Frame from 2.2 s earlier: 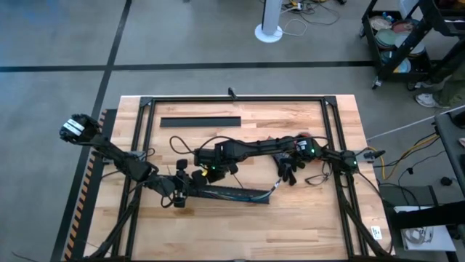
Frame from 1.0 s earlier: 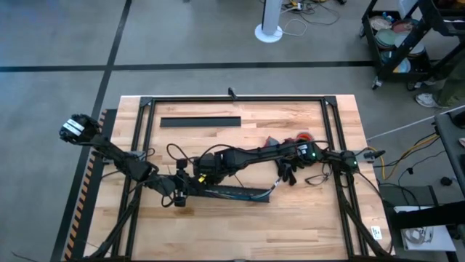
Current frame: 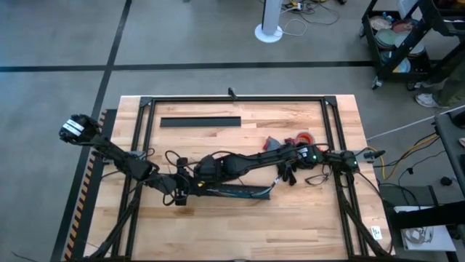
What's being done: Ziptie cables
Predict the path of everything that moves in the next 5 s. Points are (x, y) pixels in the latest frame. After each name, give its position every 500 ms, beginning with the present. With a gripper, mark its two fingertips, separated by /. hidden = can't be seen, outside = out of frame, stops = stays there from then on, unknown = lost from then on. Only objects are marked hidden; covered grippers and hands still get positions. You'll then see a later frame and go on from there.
black zip tie: (240, 181) (239, 179) (234, 171) (230, 165) (229, 163) (228, 162) (228, 162) (230, 164) (234, 168) stops
right gripper: (198, 189)/(202, 191) (198, 191)/(202, 193) (199, 192)/(202, 193) (199, 192)/(203, 193) (200, 191)/(203, 193) (200, 191)/(203, 192) (198, 190)/(201, 192) (196, 187)/(199, 189) (193, 183)/(195, 186) (190, 180)/(193, 183) (187, 179)/(190, 181)

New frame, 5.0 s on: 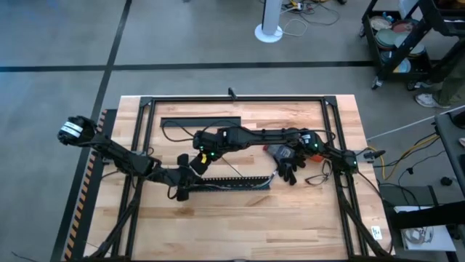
black zip tie: (233, 167) (233, 167) (234, 167) (234, 167) (233, 167) (231, 165) (228, 163) (226, 165) (224, 168) stops
left gripper: (205, 184)/(205, 187) (205, 184)/(205, 187) (205, 184)/(205, 187) (205, 184)/(205, 187) (205, 184)/(205, 187) (205, 184)/(205, 187) (205, 184)/(205, 187) (202, 188)/(200, 193) (197, 193)/(194, 200) (193, 198)/(188, 207) (201, 191)/(199, 203)
right gripper: (187, 179)/(190, 181) (189, 180)/(192, 183) (193, 184)/(195, 186) (196, 187)/(199, 189) (199, 188)/(202, 190) (202, 189)/(204, 190) (203, 190)/(206, 191) (203, 192)/(206, 193) (203, 194)/(206, 195) stops

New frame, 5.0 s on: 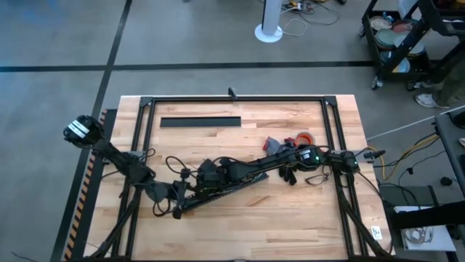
black zip tie: (222, 171) (222, 171) (219, 173) (216, 175) (212, 176) (211, 175) (212, 174) (218, 170) (222, 171) stops

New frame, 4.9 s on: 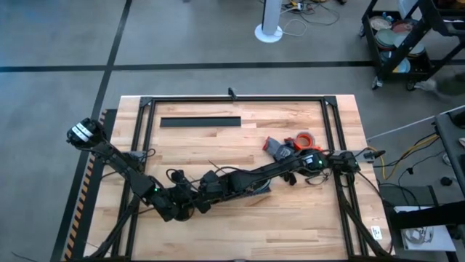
left gripper: (200, 191)/(201, 194) (201, 192)/(203, 195) (202, 192)/(203, 195) (203, 192)/(205, 195) (203, 192)/(205, 195) (204, 192)/(205, 195) (204, 192)/(206, 195) (205, 193)/(206, 198) (205, 193)/(206, 200) (208, 191)/(209, 201) (208, 187)/(207, 198)

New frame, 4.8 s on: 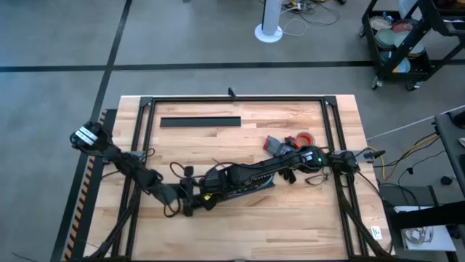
black slotted cable duct: (231, 192) (223, 194) (223, 195) (222, 195) (222, 195) (222, 194) (221, 195) stops
blue and white cable bundle: (232, 193) (225, 194) (224, 195) stops
black zip tie: (225, 169) (217, 172) (215, 173) (213, 174) (211, 175) (212, 174) (212, 175) (213, 175) (214, 176) stops
left gripper: (208, 189)/(208, 201) (207, 183)/(206, 194) (207, 186)/(204, 196) (206, 189)/(203, 198) (206, 193)/(202, 201) (211, 196)/(209, 202) stops
right gripper: (206, 201)/(209, 202) (203, 204)/(206, 205) (204, 205)/(207, 206) (204, 206)/(207, 208) (205, 207)/(208, 209) (206, 207)/(209, 209) (207, 208)/(210, 210) (207, 209)/(210, 210) (208, 210)/(211, 212) stops

